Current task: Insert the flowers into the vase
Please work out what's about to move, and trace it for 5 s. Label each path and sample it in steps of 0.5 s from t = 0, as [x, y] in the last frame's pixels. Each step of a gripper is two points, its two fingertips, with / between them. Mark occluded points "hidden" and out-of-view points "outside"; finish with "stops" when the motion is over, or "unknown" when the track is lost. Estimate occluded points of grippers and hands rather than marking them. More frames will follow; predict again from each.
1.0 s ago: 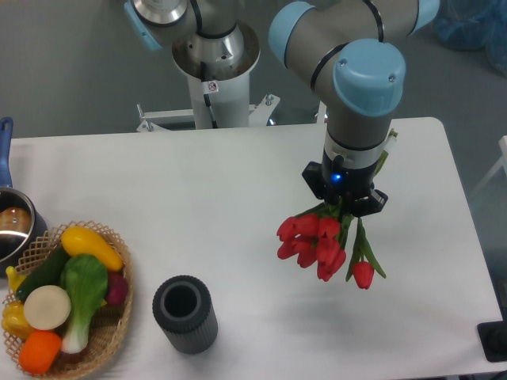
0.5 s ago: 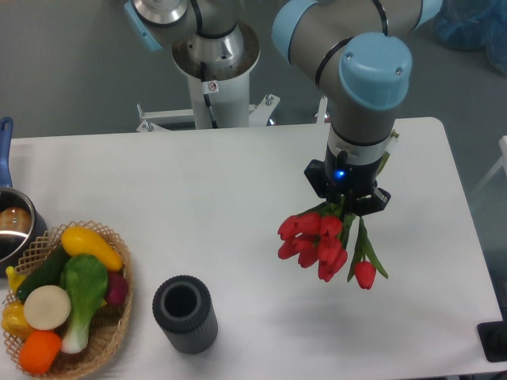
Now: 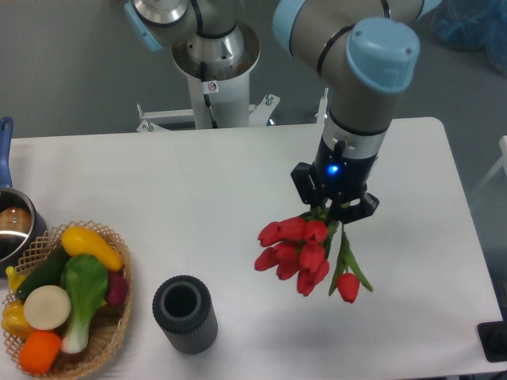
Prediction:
red tulip bouquet: [316, 240] [261, 241] [220, 226] [190, 237] [161, 255] [150, 268] [155, 279] [160, 291] [162, 297] stops
gripper: [321, 227]/[320, 227] [277, 229]/[277, 229] [223, 215]/[223, 215] [192, 252]/[189, 250] [166, 270]/[161, 264] [163, 271]/[158, 264] [170, 283]/[165, 276] [173, 290]/[168, 283] [176, 296]/[170, 287] [178, 296]/[170, 285] [177, 293]/[166, 277]

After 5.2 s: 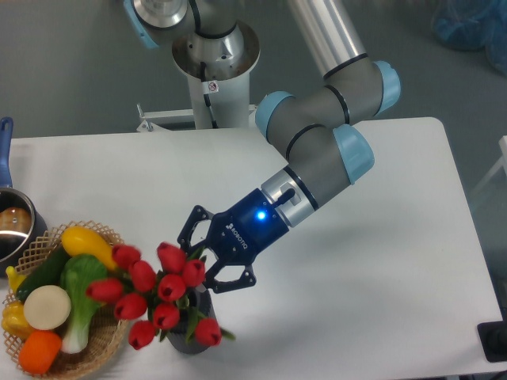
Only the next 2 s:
gripper: [181, 297]/[165, 275] [191, 299]/[167, 267] [230, 284]/[191, 241] [271, 264]/[226, 229] [338, 230]/[289, 207]

